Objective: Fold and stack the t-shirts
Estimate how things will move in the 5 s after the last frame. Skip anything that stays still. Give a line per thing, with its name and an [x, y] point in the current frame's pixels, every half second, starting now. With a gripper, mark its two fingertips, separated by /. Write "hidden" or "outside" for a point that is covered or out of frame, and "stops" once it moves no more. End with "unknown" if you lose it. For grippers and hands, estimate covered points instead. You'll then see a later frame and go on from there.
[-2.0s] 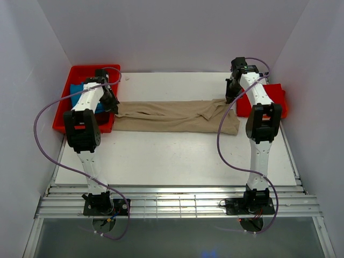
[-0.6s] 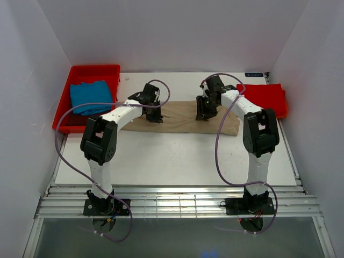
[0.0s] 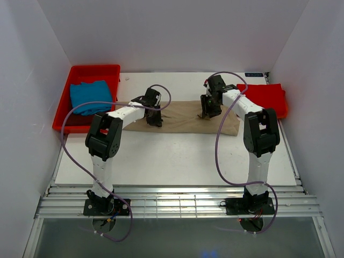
tan t-shirt: [177, 117] [177, 117] [177, 117] [177, 116] [177, 117] [177, 117] [177, 118] [176, 117] [176, 117] [175, 122] [177, 129]
robot's left gripper: [160, 126]/[162, 125] [160, 126]/[161, 126] [160, 126]/[161, 126] [160, 127]/[160, 127] [159, 127]/[160, 127] [147, 114]/[152, 113] [127, 124]/[127, 124] [122, 127]/[122, 127] [127, 138]/[127, 138] [142, 164]/[142, 164] [166, 175]/[166, 175]
robot's right gripper: [203, 117]/[210, 117] [205, 115]/[211, 114] [206, 116]/[207, 116] [202, 98]/[202, 98] [194, 104]/[199, 104] [206, 93]/[211, 92] [211, 124]/[211, 124] [213, 127]/[213, 127] [213, 116]/[213, 116] [210, 104]/[210, 104] [208, 99]/[208, 100]

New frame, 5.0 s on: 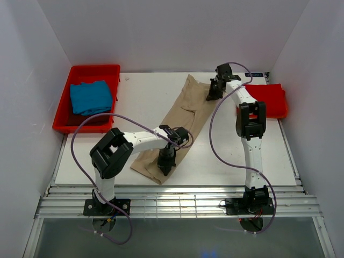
robot's left gripper: [166, 175]/[166, 175] [182, 170]/[182, 170] [159, 147]/[166, 148] [149, 161]/[156, 162] [150, 164]/[155, 165] [149, 171]/[152, 171] [144, 172]/[151, 173] [145, 163]/[153, 164] [147, 166]/[151, 167] [149, 168]/[149, 168] [149, 171]/[149, 171]
robot's right gripper: [208, 99]/[208, 100] [212, 93]/[213, 94] [208, 75]/[211, 75] [197, 102]/[199, 102] [199, 107]/[202, 107] stops

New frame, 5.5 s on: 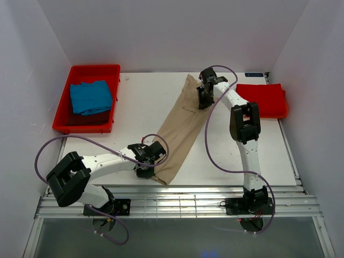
robot's left gripper: [147, 178]/[147, 178] [139, 167]/[148, 167] [145, 156]/[147, 156] [146, 164]/[146, 164] [150, 166]/[150, 166] [169, 170]/[169, 170] [174, 156]/[175, 156] [158, 161]/[166, 162] [154, 173]/[163, 174] [155, 176]/[164, 176] [157, 177]/[165, 177]
robot's right gripper: [200, 109]/[203, 109] [202, 109]/[205, 109] [204, 117]/[207, 117] [202, 127]/[205, 126] [194, 116]/[196, 116] [194, 110]/[196, 110] [209, 119]/[214, 118] [199, 154]/[207, 152] [192, 169]/[200, 167] [191, 178]/[199, 177] [190, 178]/[198, 177]

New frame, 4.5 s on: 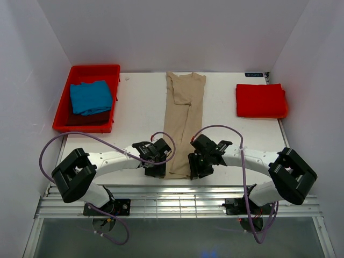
tan t-shirt: [183, 125] [183, 125] [183, 125] [185, 128] [187, 128] [187, 121] [187, 116] [187, 112] [188, 109] [188, 106] [188, 105]
robot's left gripper: [155, 176]/[164, 176] [157, 177]/[165, 177] [161, 177]/[164, 177] [166, 179]/[166, 179] [176, 165]/[176, 165] [169, 153]/[169, 153] [177, 133]/[177, 133] [170, 121]/[170, 121] [173, 116]/[173, 116] [173, 109]/[173, 109] [164, 107]/[172, 106]
robot's right gripper: [191, 178]/[199, 177] [190, 178]/[198, 176] [192, 176]/[196, 175] [196, 180]/[196, 179] [196, 174]/[197, 174] [199, 153]/[200, 153] [197, 136]/[198, 136] [200, 123]/[200, 123] [201, 117]/[201, 117] [201, 107]/[201, 107] [198, 106]/[208, 103]

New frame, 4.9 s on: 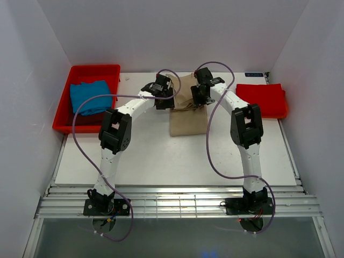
tan t-shirt: [188, 105] [188, 105] [188, 105] [187, 105] [187, 108] [186, 114] [186, 125] [186, 132] stops
robot's left gripper: [166, 108]/[173, 108] [185, 96]/[185, 96] [190, 131]/[190, 131] [189, 132]/[189, 132] [188, 133]/[188, 133] [185, 142]/[185, 142] [190, 155]/[190, 155] [182, 164]/[182, 164] [166, 157]/[178, 159] [160, 161]/[171, 163] [164, 163]/[171, 164]
robot's right gripper: [198, 106]/[207, 104] [204, 95]/[204, 95] [199, 114]/[200, 114] [196, 113]/[196, 113] [191, 113]/[191, 113] [189, 112]/[189, 112] [189, 112]/[189, 112] [191, 114]/[205, 112] [199, 159]/[214, 157] [193, 162]/[207, 161] [194, 164]/[204, 163]

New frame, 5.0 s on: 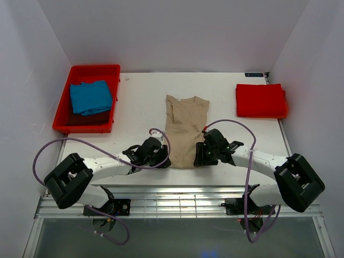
tan t-shirt: [186, 133] [187, 135] [188, 136] [188, 130] [189, 126] [189, 124] [189, 118] [189, 111] [190, 106] stops
robot's left gripper: [164, 163]/[171, 164] [169, 165]/[169, 165] [171, 165]/[171, 165] [176, 142]/[176, 142] [172, 128]/[172, 128] [174, 118]/[174, 118] [175, 112]/[175, 112] [175, 105]/[175, 105] [169, 77]/[179, 75] [177, 95]/[186, 94] [180, 109]/[188, 107]
robot's right gripper: [194, 164]/[203, 164] [198, 167]/[198, 167] [201, 168]/[201, 168] [197, 142]/[198, 142] [204, 128]/[204, 128] [203, 117]/[203, 117] [203, 109]/[203, 109] [202, 103]/[202, 103] [199, 82]/[215, 83] [193, 85]/[210, 85] [202, 99]/[215, 101]

